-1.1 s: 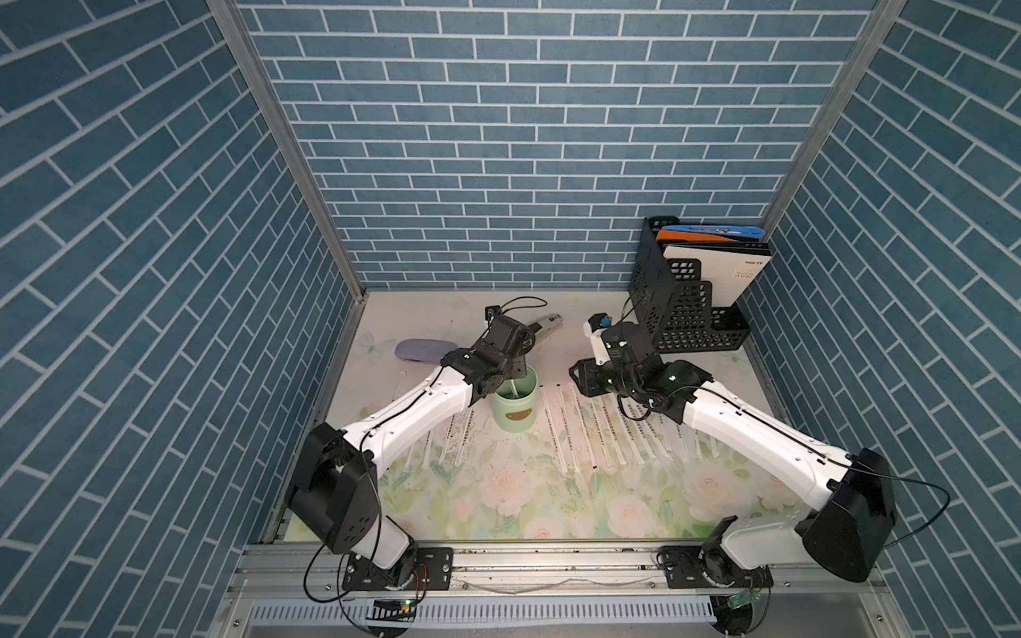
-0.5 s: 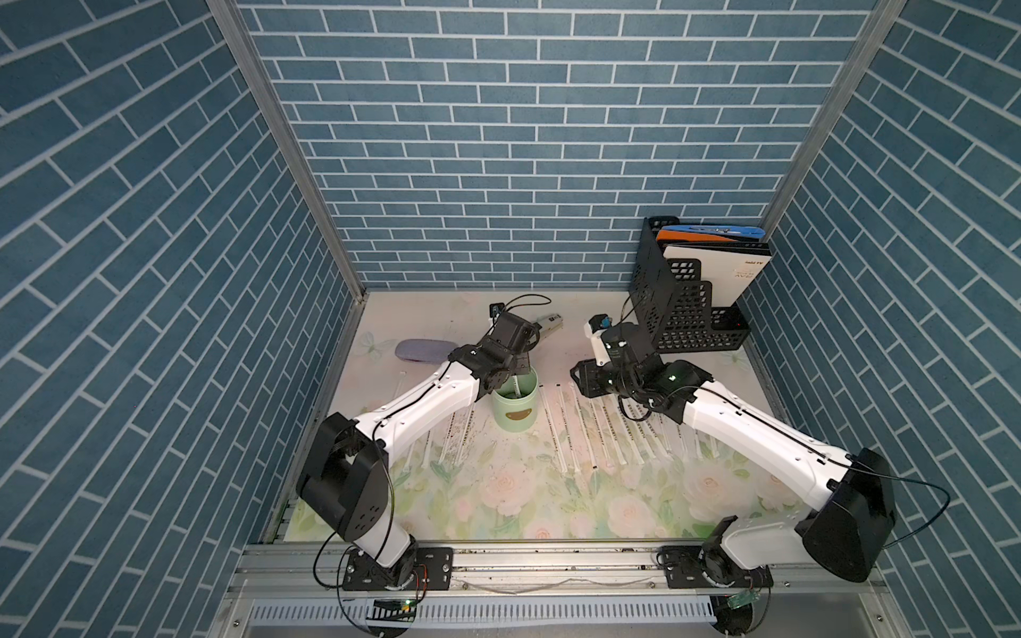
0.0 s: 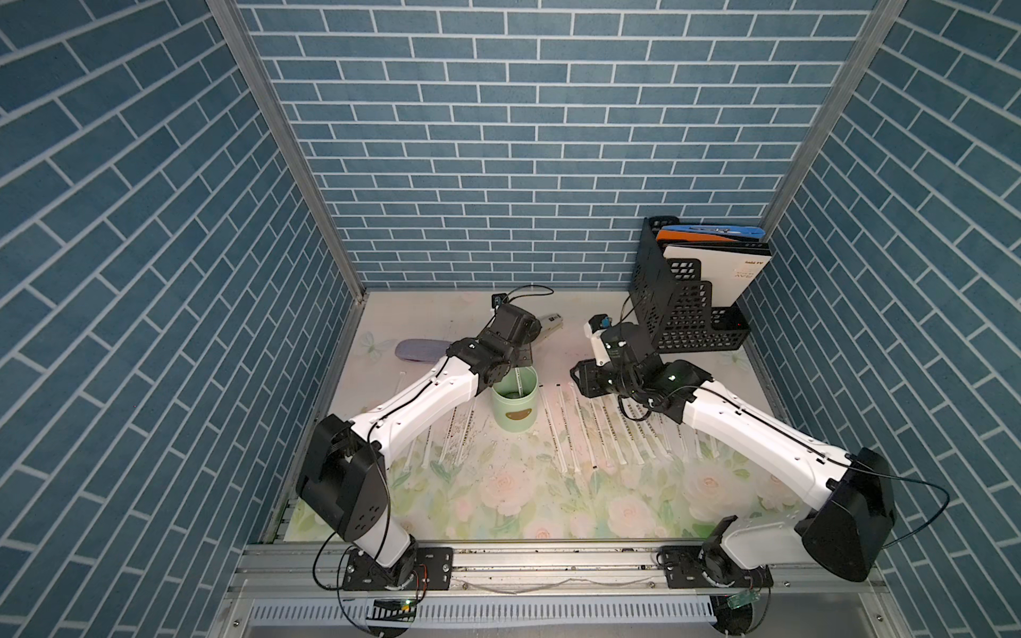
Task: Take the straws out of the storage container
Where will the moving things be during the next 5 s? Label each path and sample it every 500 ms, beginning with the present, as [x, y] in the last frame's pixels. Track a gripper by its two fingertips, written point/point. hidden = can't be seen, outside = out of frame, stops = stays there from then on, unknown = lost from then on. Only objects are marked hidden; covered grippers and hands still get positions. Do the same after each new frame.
white paper-wrapped straw: [518, 388] [522, 376] [498, 349] [469, 362] [459, 390] [475, 415] [484, 422] stops
left gripper: [514, 368]/[520, 368] [515, 352]/[522, 352] [491, 325]/[499, 325] [464, 332]/[472, 332] [455, 355]/[462, 355] [472, 378]/[479, 378] [482, 384]/[489, 384] [485, 383]/[491, 383] [485, 383]/[491, 383] stops

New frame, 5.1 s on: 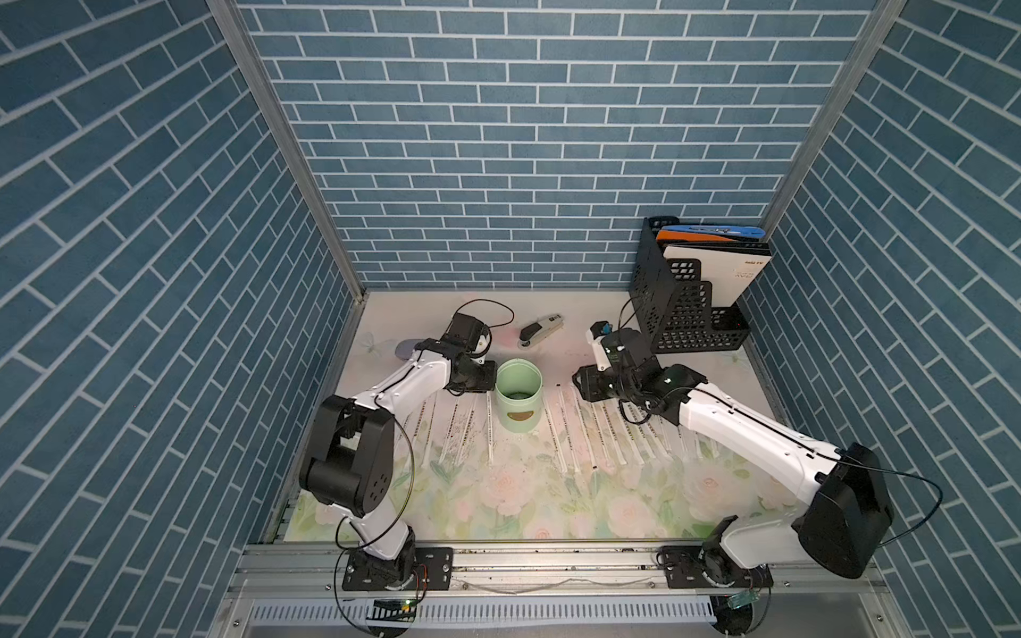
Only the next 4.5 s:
left gripper: [485, 392]/[491, 392] [485, 395]/[491, 395] [483, 396]/[495, 396] [461, 391]/[478, 389] [408, 395]/[441, 383] [356, 403]/[403, 380] [359, 398]/[402, 377] [366, 391]/[409, 374] [374, 384]/[417, 371] [382, 377]/[425, 369]
right gripper: [573, 376]/[581, 392] [573, 379]/[581, 395] [573, 380]/[581, 396] [579, 383]/[588, 402] [607, 383]/[630, 397] [642, 382]/[684, 389] [671, 384]/[721, 393] [677, 379]/[726, 387] [679, 373]/[726, 378] [681, 368]/[726, 370]

